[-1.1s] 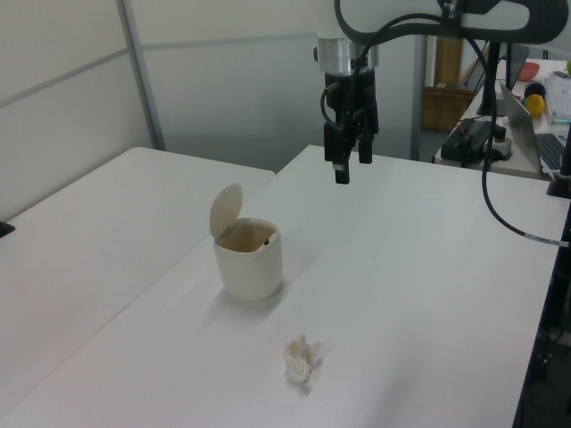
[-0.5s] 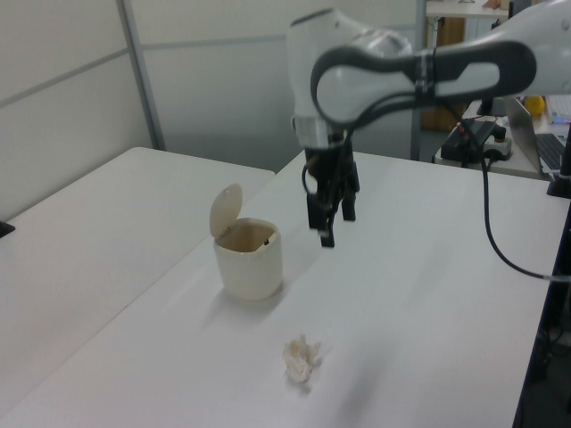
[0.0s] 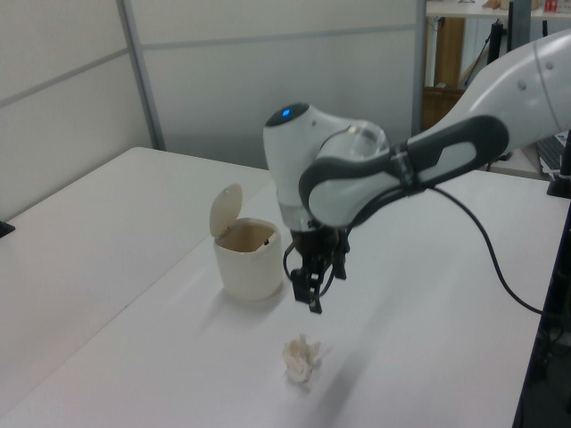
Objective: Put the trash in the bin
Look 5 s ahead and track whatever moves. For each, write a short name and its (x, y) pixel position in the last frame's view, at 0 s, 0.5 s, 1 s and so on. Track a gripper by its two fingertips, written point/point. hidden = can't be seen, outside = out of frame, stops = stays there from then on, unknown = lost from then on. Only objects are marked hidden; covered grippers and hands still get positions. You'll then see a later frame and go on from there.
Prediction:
crumpled white tissue: (302, 359) (303, 360) (302, 361) (301, 362) (271, 321) (265, 228) (276, 219) hidden hidden hidden hidden
gripper: (341, 280)/(318, 311) (330, 327)/(306, 363) (326, 350)/(305, 385) (312, 359)/(304, 373) (275, 327)/(272, 330) (267, 239)/(263, 240) (283, 225)/(276, 228) (290, 216)/(261, 227) (312, 213)/(278, 237) (345, 185)/(321, 211) (375, 158)/(354, 179)

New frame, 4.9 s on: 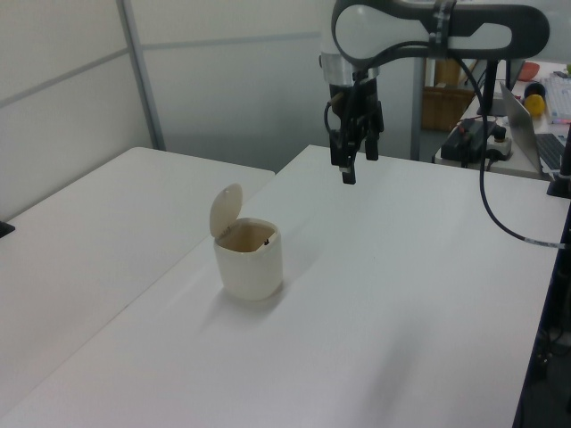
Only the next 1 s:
gripper: (373, 160)/(351, 182) (378, 154)/(356, 175) (382, 149)/(360, 170)

